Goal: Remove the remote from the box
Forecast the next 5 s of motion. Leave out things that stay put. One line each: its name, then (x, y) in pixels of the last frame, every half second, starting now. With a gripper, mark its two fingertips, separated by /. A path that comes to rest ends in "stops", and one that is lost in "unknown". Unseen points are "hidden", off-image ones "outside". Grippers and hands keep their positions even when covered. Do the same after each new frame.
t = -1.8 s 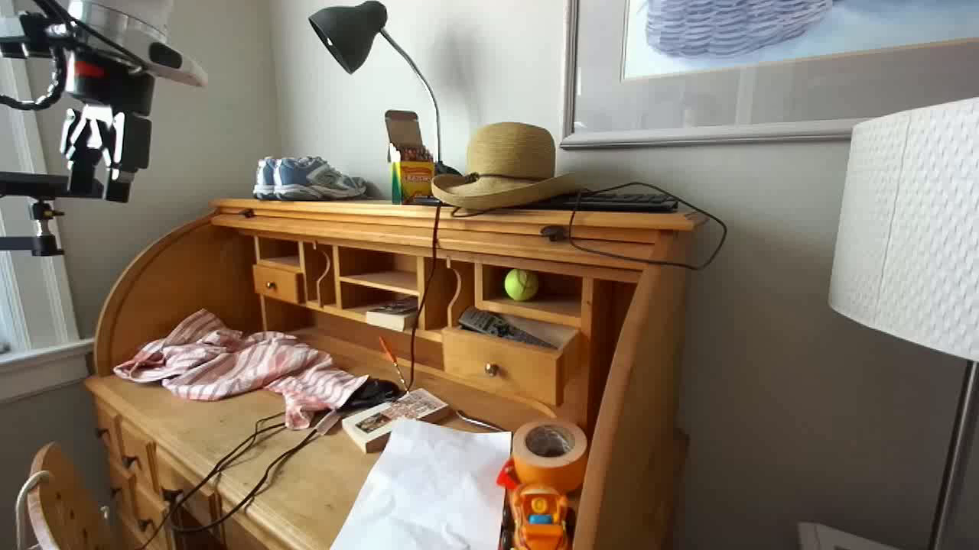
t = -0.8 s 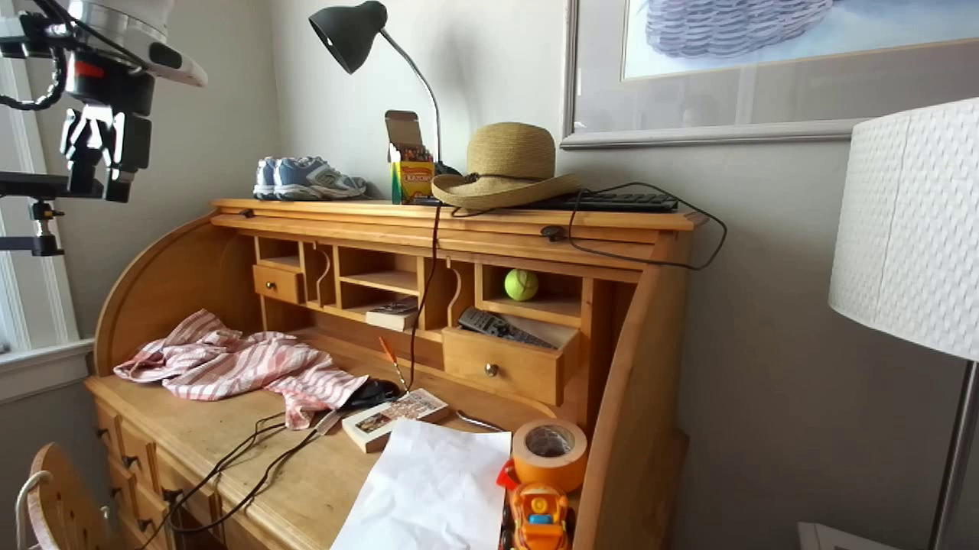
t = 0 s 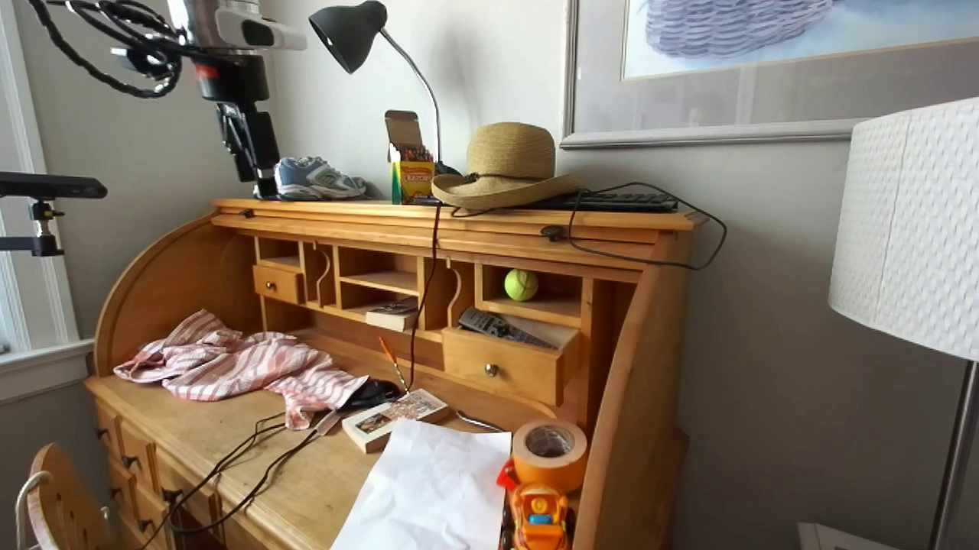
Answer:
gripper: (273, 196)/(253, 183) (356, 215)/(341, 202) (386, 223)/(370, 220) (405, 264)/(373, 265) (438, 310)/(396, 319) (435, 326)/(394, 332) (439, 317)/(398, 328) (448, 306)/(412, 313) (477, 294)/(442, 299) (487, 312)/(453, 316) (498, 308)/(465, 310)

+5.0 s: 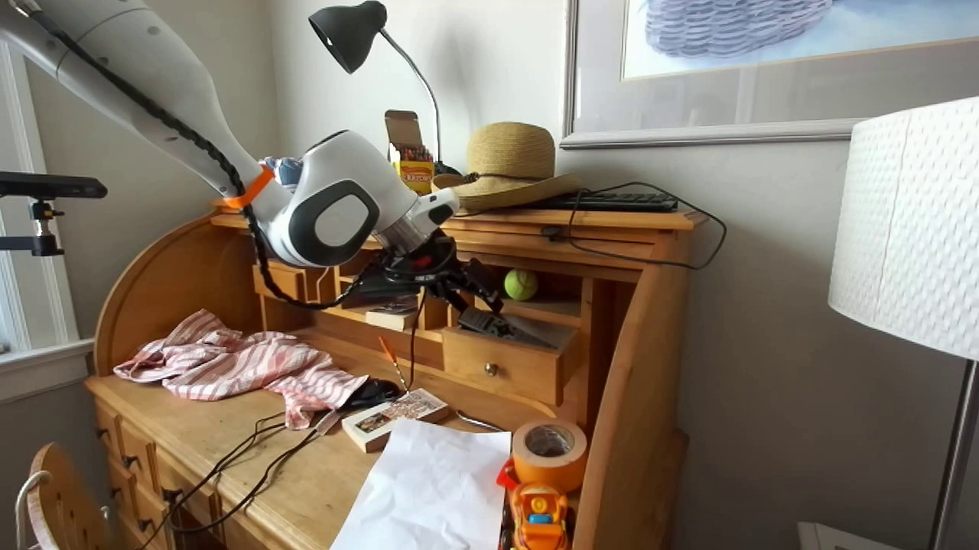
gripper: (498, 308)/(465, 310) (500, 310)/(468, 311) (494, 314)/(461, 314) (501, 316)/(468, 317) (496, 312)/(470, 312) (500, 280)/(491, 281) (481, 287)/(474, 287) (464, 305)/(457, 306) (459, 318)/(435, 321) (465, 315)/(432, 323) (483, 299)/(452, 309)

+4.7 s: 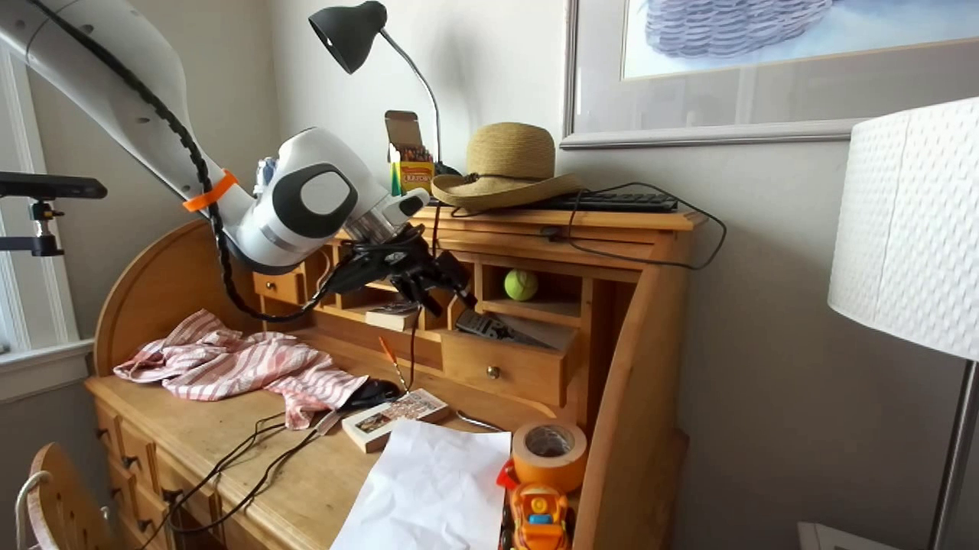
gripper: (473, 305)/(441, 315) (491, 304)/(461, 314) (498, 311)/(470, 319) (497, 314)/(471, 319) (506, 308)/(482, 312) (515, 305)/(493, 310) (499, 316)/(477, 313) (498, 327)/(478, 320) (500, 322)/(481, 315) (489, 337)/(475, 338) (480, 345)/(465, 348)

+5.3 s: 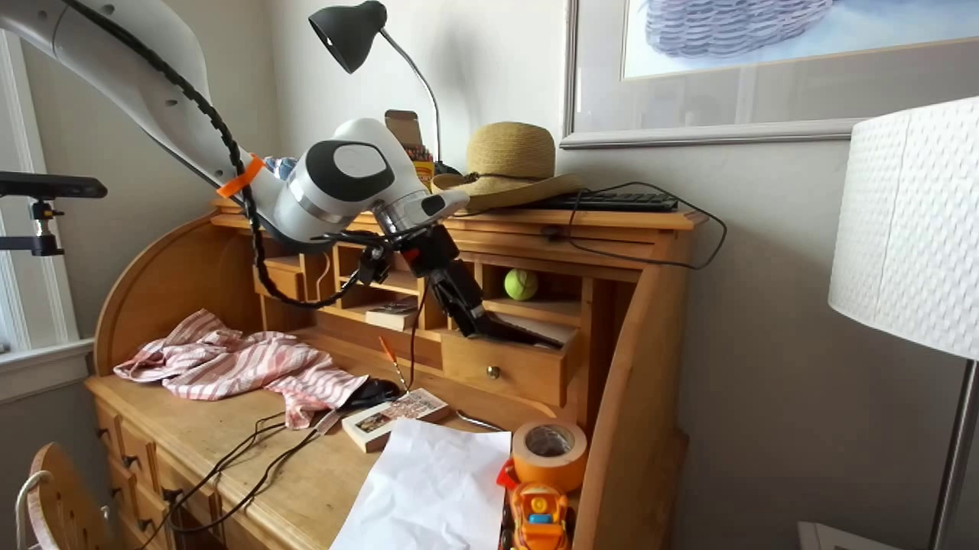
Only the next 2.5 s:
dark remote control: (511, 332) (511, 332) (509, 332) (495, 326) (447, 309) (402, 292)
gripper: (489, 330)/(472, 334) (499, 321)/(483, 324) (498, 323)/(484, 324) (476, 306)/(463, 313) (431, 280)/(420, 291) (371, 254)/(362, 264)

